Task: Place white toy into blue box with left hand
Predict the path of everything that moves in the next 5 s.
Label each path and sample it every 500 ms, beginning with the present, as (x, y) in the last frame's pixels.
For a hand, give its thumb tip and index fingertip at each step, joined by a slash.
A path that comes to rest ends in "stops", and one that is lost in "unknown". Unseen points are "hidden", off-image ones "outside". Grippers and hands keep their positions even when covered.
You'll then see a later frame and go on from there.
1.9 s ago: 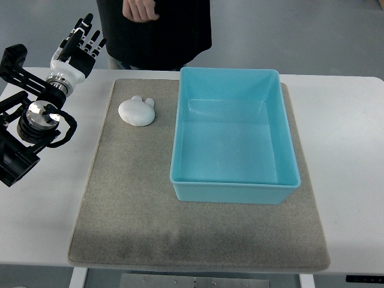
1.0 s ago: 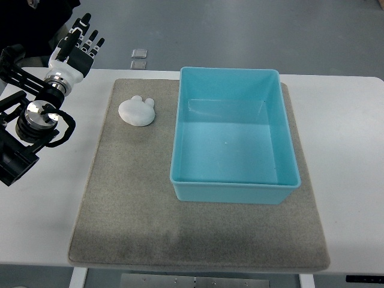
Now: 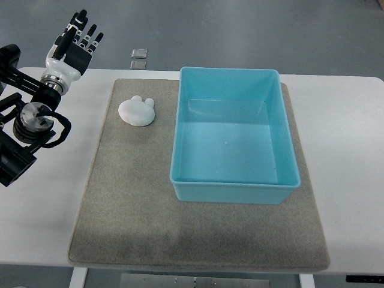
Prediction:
black and white robot hand: (73, 28)/(84, 10) (73, 31)/(84, 13) (82, 40)/(93, 23) (94, 52)/(110, 39) (105, 56)/(114, 45) (116, 61)/(117, 50) (125, 83)/(128, 58) (129, 106)/(140, 75) (130, 115)/(144, 84) (131, 120)/(147, 86) (133, 125)/(150, 88)

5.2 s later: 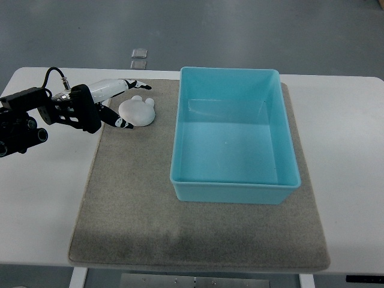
white plush bunny toy: (137, 112) (137, 112) (136, 106) (147, 80) (203, 107) (226, 129) (230, 149) (225, 150) stops
black and white robot hand: (133, 127)/(151, 88) (133, 128)/(149, 95) (136, 118)/(146, 98) (147, 89)/(155, 69) (201, 117)/(213, 96) (219, 137)/(238, 110) (216, 152)/(244, 117) (202, 95)/(208, 63) (168, 28)/(154, 4) (99, 18)/(105, 3) (90, 29)/(100, 16)

